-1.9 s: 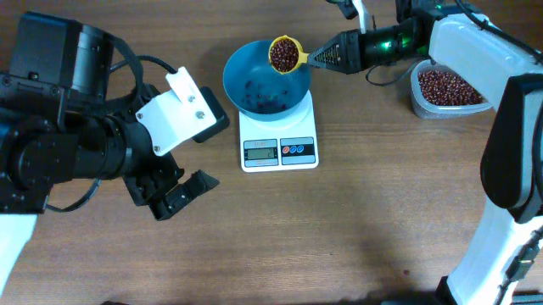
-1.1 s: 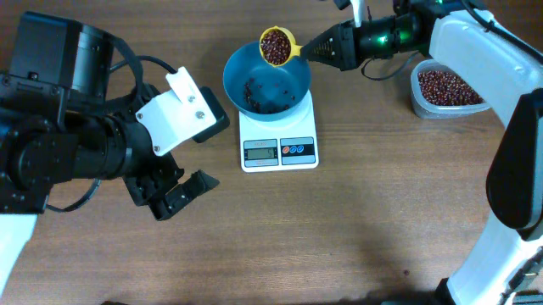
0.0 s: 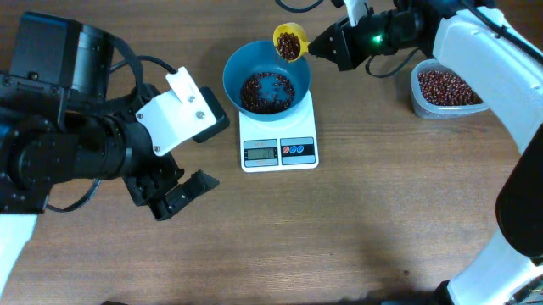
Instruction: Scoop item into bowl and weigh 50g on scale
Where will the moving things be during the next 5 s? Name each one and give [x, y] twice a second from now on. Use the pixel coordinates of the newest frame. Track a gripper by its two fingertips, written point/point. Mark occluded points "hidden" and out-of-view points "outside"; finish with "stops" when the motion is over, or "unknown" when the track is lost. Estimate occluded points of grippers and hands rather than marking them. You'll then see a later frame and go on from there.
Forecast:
yellow measuring scoop: [302, 45] [294, 56] [291, 58] [290, 58] [290, 58] [290, 58] [288, 58] [287, 57] [286, 55] stops
portion of red beans: [271, 81] [269, 86] [268, 89] stops
robot's right gripper: [310, 48]/[310, 48] [303, 58]/[303, 58] [298, 62]/[298, 62] [296, 62]/[296, 61] [291, 60]/[291, 59] [291, 61]/[291, 61] [291, 64]/[291, 64] [288, 59]/[288, 59] stops

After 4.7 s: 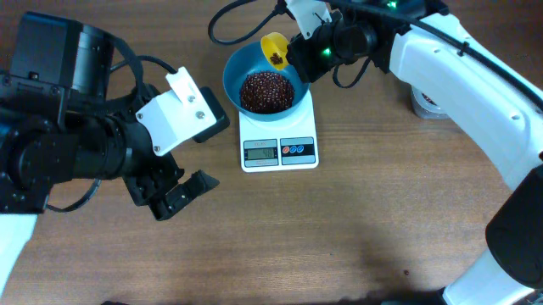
yellow measuring scoop: [285, 53] [284, 53] [288, 53] [289, 51] [291, 48] [293, 45] [287, 46] [288, 46] [289, 44] [438, 44] [453, 114]
robot's right gripper: [289, 58]/[289, 58] [287, 58]/[287, 57] [291, 58]/[291, 58] [288, 56]/[289, 56] [290, 48]/[290, 48] [295, 50]/[295, 50] [289, 53]/[289, 53] [291, 52]/[291, 51] [292, 50]/[292, 50] outside [425, 131]/[425, 131]

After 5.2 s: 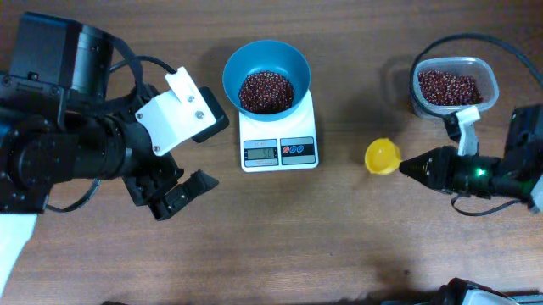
yellow measuring scoop: [397, 161] [444, 183] [456, 191] stops
robot's right gripper: [402, 167]/[402, 167] [438, 175]/[460, 195] [507, 189]/[531, 238] [515, 132]/[538, 173] [461, 163]/[511, 179] [413, 142]/[465, 130] [396, 148]/[451, 133] [398, 153]/[454, 142] stops

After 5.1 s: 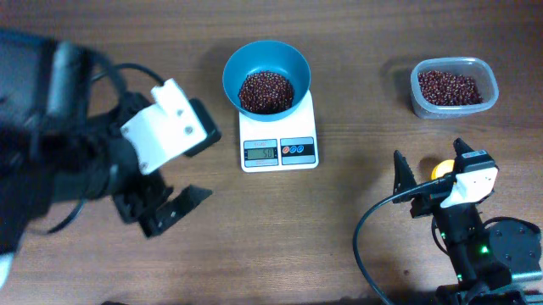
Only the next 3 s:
robot's left gripper: [179, 129]/[213, 190] [151, 130]/[202, 190] [158, 146]/[210, 190] [136, 161]/[194, 188] [119, 154]/[179, 168] stops

